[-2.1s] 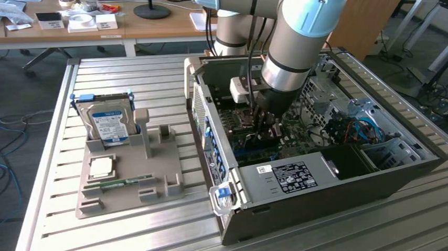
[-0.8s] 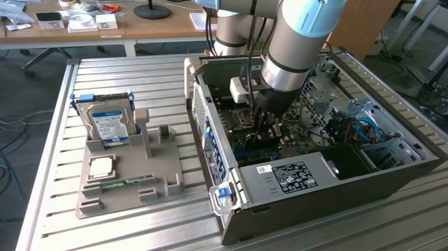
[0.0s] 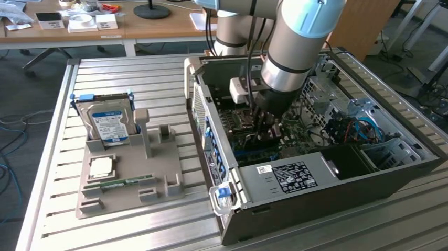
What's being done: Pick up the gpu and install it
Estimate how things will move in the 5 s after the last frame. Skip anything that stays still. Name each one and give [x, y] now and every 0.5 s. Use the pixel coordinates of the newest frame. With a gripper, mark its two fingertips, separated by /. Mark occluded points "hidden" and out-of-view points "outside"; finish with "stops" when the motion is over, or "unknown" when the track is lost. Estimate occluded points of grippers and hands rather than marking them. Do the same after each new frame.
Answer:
gripper: [255, 135]/[257, 141] [254, 136]/[257, 142] [254, 136]/[256, 142] [254, 137]/[256, 143] [253, 137]/[256, 143] [253, 137]/[256, 143] [253, 136]/[256, 144] [252, 133]/[257, 146] [251, 129]/[259, 149] [252, 127]/[260, 148] [253, 122]/[261, 142]

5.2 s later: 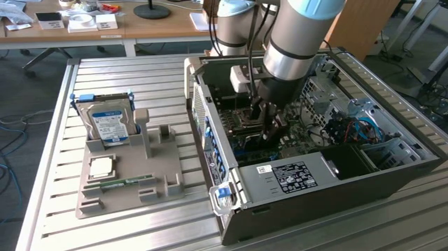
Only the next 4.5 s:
gripper: [254, 119]/[262, 140] [255, 114]/[264, 134] [256, 112]/[265, 132] [256, 109]/[266, 130] [257, 107]/[266, 128] stops

